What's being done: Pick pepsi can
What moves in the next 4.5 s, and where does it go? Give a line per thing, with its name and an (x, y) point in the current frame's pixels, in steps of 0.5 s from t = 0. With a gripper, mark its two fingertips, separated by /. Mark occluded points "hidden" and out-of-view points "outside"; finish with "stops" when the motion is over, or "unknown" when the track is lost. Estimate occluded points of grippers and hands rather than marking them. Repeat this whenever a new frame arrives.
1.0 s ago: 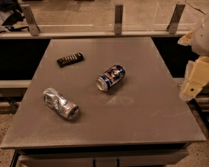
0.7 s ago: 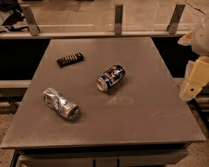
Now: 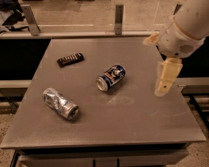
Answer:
blue Pepsi can: (111, 78) (111, 78) (111, 78) (111, 78) (111, 78) (111, 78) (113, 79) (114, 77) (115, 72) (118, 69)
robot gripper: (143, 43)/(158, 95) (118, 44)/(141, 92) (99, 48)/(130, 88) (91, 56)/(125, 91) (88, 67)/(124, 98) (89, 75)/(121, 102) (96, 84)/(116, 100) (98, 84)/(112, 96) (98, 78)/(111, 92) (102, 73)/(114, 90)

